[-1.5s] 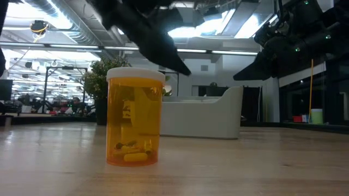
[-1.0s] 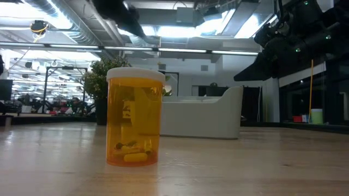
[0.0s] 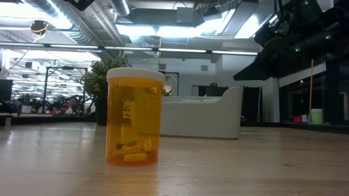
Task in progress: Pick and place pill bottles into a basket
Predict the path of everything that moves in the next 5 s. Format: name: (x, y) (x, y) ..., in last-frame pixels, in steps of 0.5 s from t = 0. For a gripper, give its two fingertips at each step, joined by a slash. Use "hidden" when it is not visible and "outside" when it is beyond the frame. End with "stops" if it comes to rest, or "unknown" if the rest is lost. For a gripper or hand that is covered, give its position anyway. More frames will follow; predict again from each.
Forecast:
robot's left gripper: outside (81, 17)/outside (33, 35)/outside outside outside outside outside outside outside outside outside
robot's right gripper: (234, 79)/(234, 80) (235, 76)/(235, 76) (236, 73)/(236, 73) (240, 70)/(239, 71) (239, 70)/(239, 70) (239, 68)/(238, 68) (238, 67)/(238, 68) stops

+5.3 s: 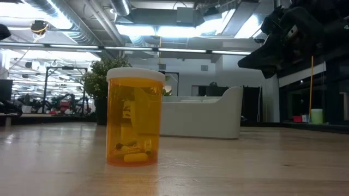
amber pill bottle with white cap: hidden hidden hidden hidden (1, 91) (2, 94) (59, 50) (107, 35) (143, 51) (164, 60) (166, 70)
robot's left gripper: outside outside outside outside outside (1, 83)/outside (70, 41)/(54, 32) (109, 33)/(100, 25) (146, 48)/(143, 43) (164, 54)/(164, 51) (166, 68)/(165, 67)
robot's right gripper: (239, 65)/(239, 66) (239, 65)/(239, 65) (239, 64)/(239, 65) (239, 64)/(239, 65) (239, 64)/(239, 65) (239, 64)/(239, 64) (238, 62)/(238, 62) stops

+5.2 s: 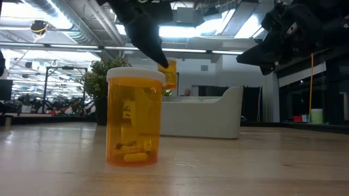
amber pill bottle with white cap: (167, 73) (168, 88) (170, 100) hidden hidden hidden hidden hidden hidden hidden hidden
robot's left gripper: (167, 68)/(166, 67) (167, 88)/(166, 89) (171, 95)/(171, 96) (170, 101)/(170, 104) (170, 100)/(170, 104) (170, 98)/(170, 101) (167, 64)/(163, 64) (132, 34)/(128, 29) (113, 49)/(112, 49) (117, 50)/(117, 50) (119, 54)/(119, 54)
robot's right gripper: (238, 61)/(238, 61) (240, 69)/(240, 69) (240, 69)/(240, 69) (240, 69)/(240, 69) (240, 69)/(240, 69) (240, 69)/(240, 69) (241, 69)/(240, 70) (241, 71)/(241, 72) (240, 71)/(240, 71) (242, 78)/(242, 79) (246, 90)/(245, 90)

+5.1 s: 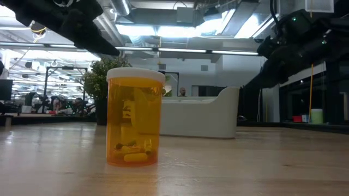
robot's right gripper: (246, 89)/(246, 90) (248, 101)/(246, 104) (234, 117)/(234, 116) (225, 126)/(226, 125) (216, 133)/(217, 131) (217, 133)/(217, 132) (217, 133)/(217, 131) (217, 132)/(217, 131) (217, 131)/(217, 130) (219, 122)/(219, 121) (222, 97)/(222, 97)

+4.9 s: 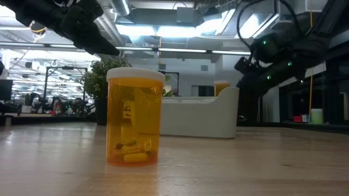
amber pill bottle with white cap: (221, 94) (219, 72) (217, 53) (216, 45) (212, 30) stops
robot's left gripper: (119, 54)/(119, 54) (119, 54)/(119, 54) (123, 48)/(121, 44) (126, 40)/(121, 32) (140, 39)/(137, 29) (165, 42)/(165, 34) (184, 31)/(188, 22) (188, 29)/(191, 17) (197, 34)/(200, 23) (203, 26)/(206, 14) (207, 34)/(210, 23)
robot's right gripper: (222, 104)/(222, 105) (222, 80)/(221, 82) (219, 63)/(215, 67) (219, 60)/(215, 64) (212, 38)/(208, 44) (211, 36)/(207, 43) (212, 40)/(209, 46) stops

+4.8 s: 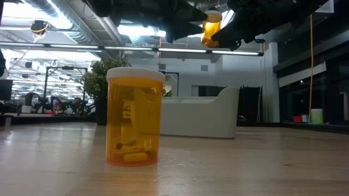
amber pill bottle with white cap: (212, 29) (212, 29) (211, 27) (211, 27) (211, 28) (207, 24) (204, 21) (204, 21) (204, 21) (203, 21) (199, 23)
robot's left gripper: (204, 30)/(207, 18) (210, 28)/(213, 16) (212, 32)/(215, 20) (212, 29)/(215, 20) (213, 29)/(215, 21) (207, 25)/(209, 18) (203, 23)/(204, 15) (203, 23)/(204, 15) (203, 22)/(204, 15) (203, 22)/(204, 15) (200, 22)/(201, 14)
robot's right gripper: (213, 40)/(209, 46) (213, 40)/(209, 46) (211, 38)/(208, 44) (211, 38)/(208, 44) (211, 38)/(208, 44) (210, 36)/(206, 42) (209, 32)/(206, 37) (210, 31)/(206, 38) (211, 31)/(206, 37) (211, 30)/(206, 37) (216, 35)/(210, 42)

